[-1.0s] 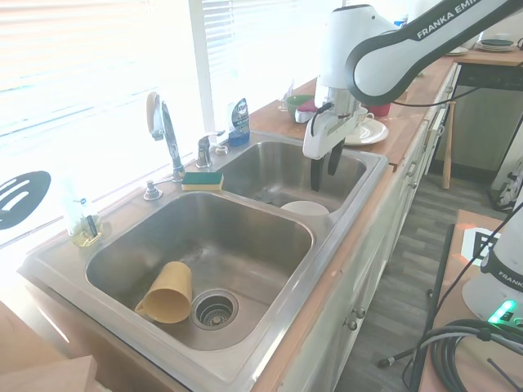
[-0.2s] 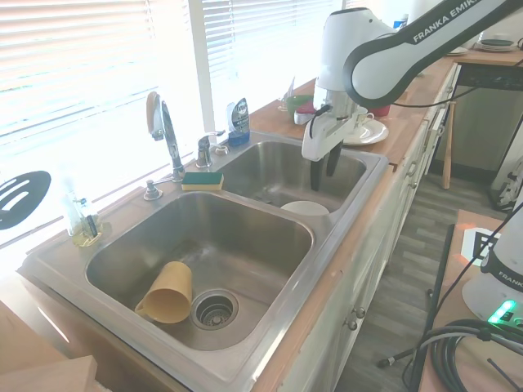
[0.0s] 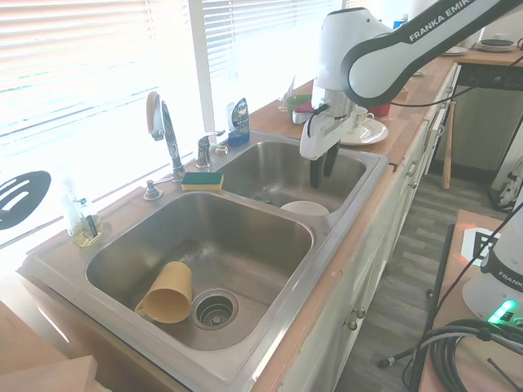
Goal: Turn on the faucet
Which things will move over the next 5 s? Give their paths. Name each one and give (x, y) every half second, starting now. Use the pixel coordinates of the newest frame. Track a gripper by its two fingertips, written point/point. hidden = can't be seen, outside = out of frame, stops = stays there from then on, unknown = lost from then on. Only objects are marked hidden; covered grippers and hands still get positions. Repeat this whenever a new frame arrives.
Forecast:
gripper: (329, 176)/(317, 189) (323, 178)/(318, 183) (278, 165)/(277, 165) (243, 158)/(243, 158) (226, 153)/(226, 153) (220, 146)/(220, 146) (217, 143)/(217, 143) (207, 141)/(207, 141) (219, 159)/(219, 159) (232, 161)/(232, 161) (212, 139)/(212, 139)

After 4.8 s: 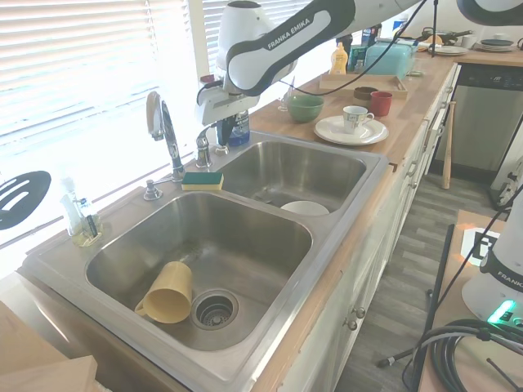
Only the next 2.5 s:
gripper: (220, 144)/(220, 144) (207, 135)/(207, 135) (199, 125)/(199, 125) (214, 140)/(214, 140) (267, 158)/(267, 158) (322, 172)/(322, 172)

